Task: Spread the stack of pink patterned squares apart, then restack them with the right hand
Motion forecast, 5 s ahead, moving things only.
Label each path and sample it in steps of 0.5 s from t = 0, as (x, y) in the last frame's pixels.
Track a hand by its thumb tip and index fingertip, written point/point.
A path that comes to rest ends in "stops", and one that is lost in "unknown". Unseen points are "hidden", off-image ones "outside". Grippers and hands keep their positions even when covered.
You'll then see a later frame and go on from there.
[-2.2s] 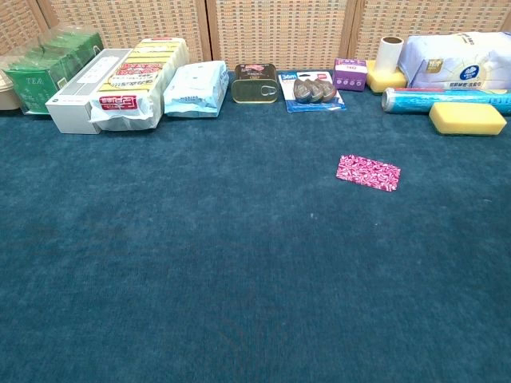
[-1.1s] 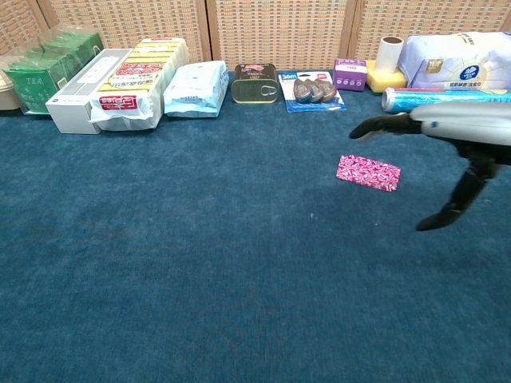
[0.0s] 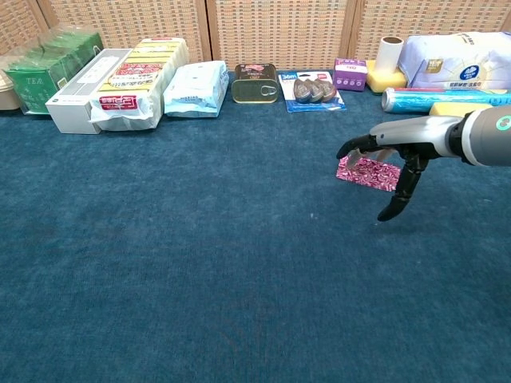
pink patterned square: (367, 173) (370, 187) (380, 205) (383, 208) (384, 210) (387, 220) (388, 230) stops
pink patterned square: (369, 173) (369, 175) (369, 175) (369, 175) (369, 175) (369, 175) (369, 176) (368, 177) (360, 179) (335, 187) (315, 195)
right robot hand: (379, 219)/(338, 157) (394, 241)/(346, 176) (423, 278)/(355, 203) (426, 274)/(360, 201) (417, 254)/(362, 188) (423, 270)/(363, 201) (407, 234)/(352, 163) (386, 218)/(346, 162) (364, 228)/(328, 175) (339, 239)/(303, 185) (318, 240)/(278, 179)

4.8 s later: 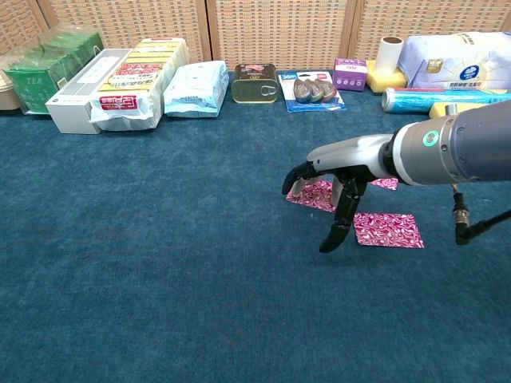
pink patterned square: (388, 230) (388, 230) (388, 230) (388, 230) (388, 230) (388, 230) (387, 229) (386, 226) (386, 224) (385, 226) (381, 208)
right robot hand: (321, 251)/(284, 193) (313, 225)/(269, 158) (377, 209)/(334, 133) (385, 233)/(359, 186) (388, 245)/(365, 199) (387, 251)/(367, 207) (383, 247)/(372, 212) (384, 244)/(376, 212) (386, 243)/(373, 207) (385, 244)/(374, 208) (381, 225)/(371, 191)

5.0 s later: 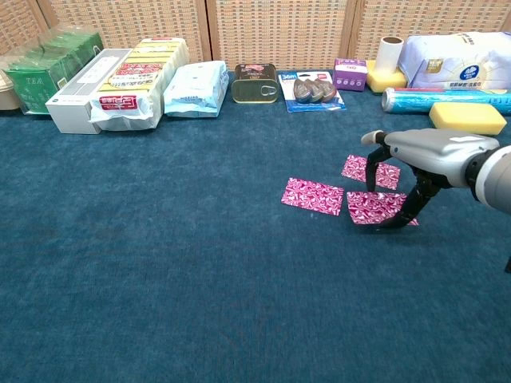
pink patterned square: (381, 208) (361, 180) (366, 164) (374, 156) (378, 168) (376, 165) (375, 165) (372, 172) stops
right robot hand: (381, 225)/(371, 191) (356, 191)/(354, 165) (359, 175)/(366, 152) (365, 166)/(371, 144) (370, 177)/(374, 155) (368, 174)/(372, 152) (367, 173)/(368, 149) (358, 176)/(357, 149) (330, 184)/(328, 148) (310, 210)/(310, 167) (311, 212)/(313, 171)

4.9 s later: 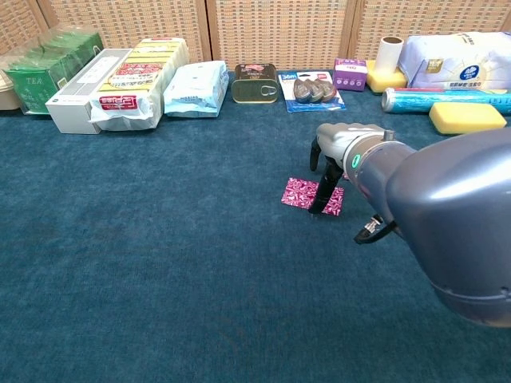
pink patterned square: (312, 196) (312, 196) (312, 196) (309, 196) (317, 187) (350, 168) (363, 168) (364, 167) (364, 165) (366, 165) (370, 165)
right robot hand: (311, 211)/(313, 170) (311, 213)/(315, 173) (310, 214)/(316, 178) (308, 213)/(313, 181) (317, 203)/(320, 173) (351, 182)/(352, 155) (366, 182)/(364, 155) (365, 180)/(366, 154) (365, 176)/(367, 153) (366, 177)/(368, 154) (371, 178)/(370, 152)

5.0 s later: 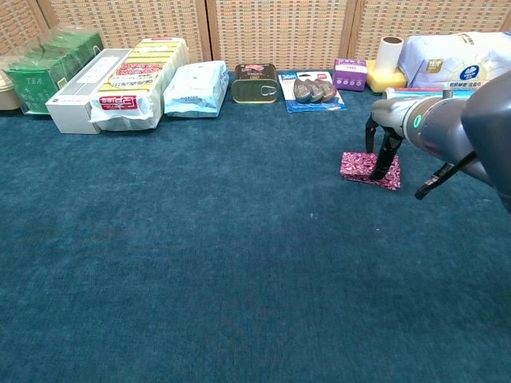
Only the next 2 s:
right robot hand: (371, 178)/(370, 152) (369, 180)/(368, 152) (363, 179)/(357, 131) (386, 142)/(358, 54) outside

